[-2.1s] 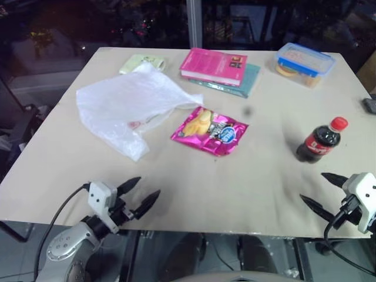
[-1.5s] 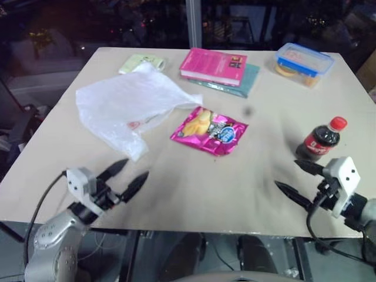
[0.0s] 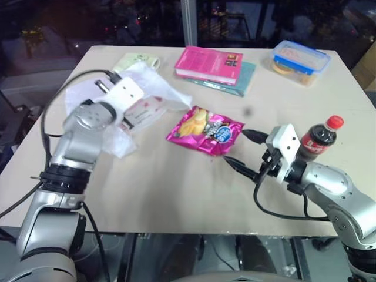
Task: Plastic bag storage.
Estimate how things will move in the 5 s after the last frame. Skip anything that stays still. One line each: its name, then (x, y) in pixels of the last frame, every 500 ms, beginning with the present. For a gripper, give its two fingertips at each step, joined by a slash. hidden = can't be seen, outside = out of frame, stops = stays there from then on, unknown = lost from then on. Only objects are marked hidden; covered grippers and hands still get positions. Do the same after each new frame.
white plastic bag: (122, 106) (128, 107) (129, 106) (140, 107) (154, 107) (162, 110) (164, 113) (163, 115) (158, 115) (157, 115) (153, 111)
pink chip packet: (206, 131) (202, 131) (200, 130) (209, 135) (223, 140) (226, 145) (220, 149) (212, 148) (204, 148) (196, 145) (192, 135)
cola bottle with red cap: (316, 140) (312, 138) (311, 137) (310, 137) (308, 135) stops
left gripper: (127, 97)/(130, 100) (127, 76)/(129, 78) (126, 72)/(129, 74) (142, 70)/(144, 72) (162, 67)/(165, 70) (171, 74)/(174, 77) (172, 80)/(174, 83) (171, 83)/(173, 85) (166, 82)/(168, 85) (167, 83)/(170, 85) (174, 81)/(176, 84)
right gripper: (223, 156)/(241, 131) (213, 152)/(231, 121) (207, 136)/(215, 135) (224, 140)/(227, 142) (247, 147)/(249, 149) (244, 153)/(246, 155) (229, 156)/(231, 159) (216, 155)/(219, 158) (210, 156)/(212, 159) (207, 153)/(210, 156) (208, 141)/(210, 144)

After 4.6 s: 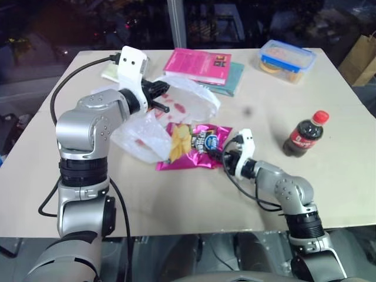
white plastic bag: (156, 115) (152, 110) (153, 111) (162, 120) (175, 129) (179, 125) (183, 120) (187, 120) (186, 120) (184, 119) (179, 120)
pink chip packet: (193, 146) (192, 133) (194, 121) (201, 110) (178, 122) (179, 128) (186, 130) (189, 130) (188, 130) (185, 130) (181, 128)
cola bottle with red cap: (305, 136) (307, 136) (307, 136) (307, 136) (301, 133) (305, 135) (310, 136) (311, 137) (308, 136) (264, 131) (197, 123)
left gripper: (168, 84)/(170, 86) (175, 80)/(177, 83) (178, 85)/(181, 88) (176, 102)/(178, 105) (192, 98)/(194, 101) (191, 95)/(192, 98) (190, 92)/(192, 94) (196, 92)/(198, 94) (195, 91)/(197, 93) (195, 86)/(196, 89) (196, 90)/(198, 93)
right gripper: (207, 152)/(210, 154) (208, 139)/(210, 141) (210, 126)/(212, 129) (213, 115)/(216, 118) (181, 120)/(184, 123) (197, 127)/(209, 119) (238, 133)/(254, 114) (296, 133)/(305, 118) (293, 130)/(315, 124) (249, 130)/(266, 126) (186, 123)/(196, 118)

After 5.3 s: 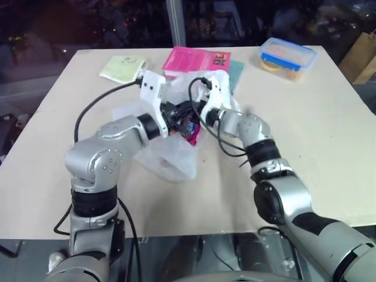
cola bottle with red cap: (184, 116) (181, 125) (192, 133) (197, 135) (181, 120) (160, 120) (153, 123) (154, 123) (152, 123) (148, 124) (145, 124)
left gripper: (194, 102)/(196, 105) (187, 103)/(189, 105) (187, 102)/(188, 104) (187, 102)/(189, 104) (191, 102)/(192, 104) (192, 108)/(194, 110) (217, 109)/(218, 111) (215, 107)/(217, 109) (201, 94)/(203, 97) (191, 90)/(194, 92) (178, 87)/(182, 89)
right gripper: (177, 113)/(186, 108) (179, 116)/(186, 113) (195, 126)/(204, 122) (210, 145)/(219, 138) (189, 123)/(194, 115) (173, 124)/(180, 113) (204, 141)/(225, 113) (207, 137)/(229, 112) (204, 127)/(230, 103) (213, 122)/(239, 98) (225, 117)/(251, 98)

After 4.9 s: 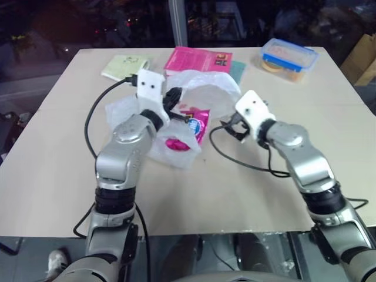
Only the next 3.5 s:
white plastic bag: (171, 117) (175, 125) (167, 126) (168, 124) (175, 91) (196, 56) (225, 89) (225, 125)
pink chip packet: (181, 127) (180, 127) (176, 127) (178, 127) (193, 109) (224, 80) (234, 111) (237, 129)
cola bottle with red cap: (146, 123) (142, 125) (138, 127) (139, 126) (161, 114) (203, 91) (215, 101) (217, 112)
left gripper: (179, 88)/(182, 90) (175, 84)/(182, 86) (155, 132)/(174, 145) (192, 154)/(199, 159) (143, 65)/(146, 67) (111, 9)/(114, 9) (160, 64)/(168, 66) (157, 143)/(186, 144)
right gripper: (220, 121)/(246, 100) (248, 102)/(273, 91) (227, 113)/(244, 100) (231, 105)/(239, 101) (245, 52)/(249, 50) (278, 10)/(282, 10) (298, 72)/(303, 67) (286, 152)/(299, 135)

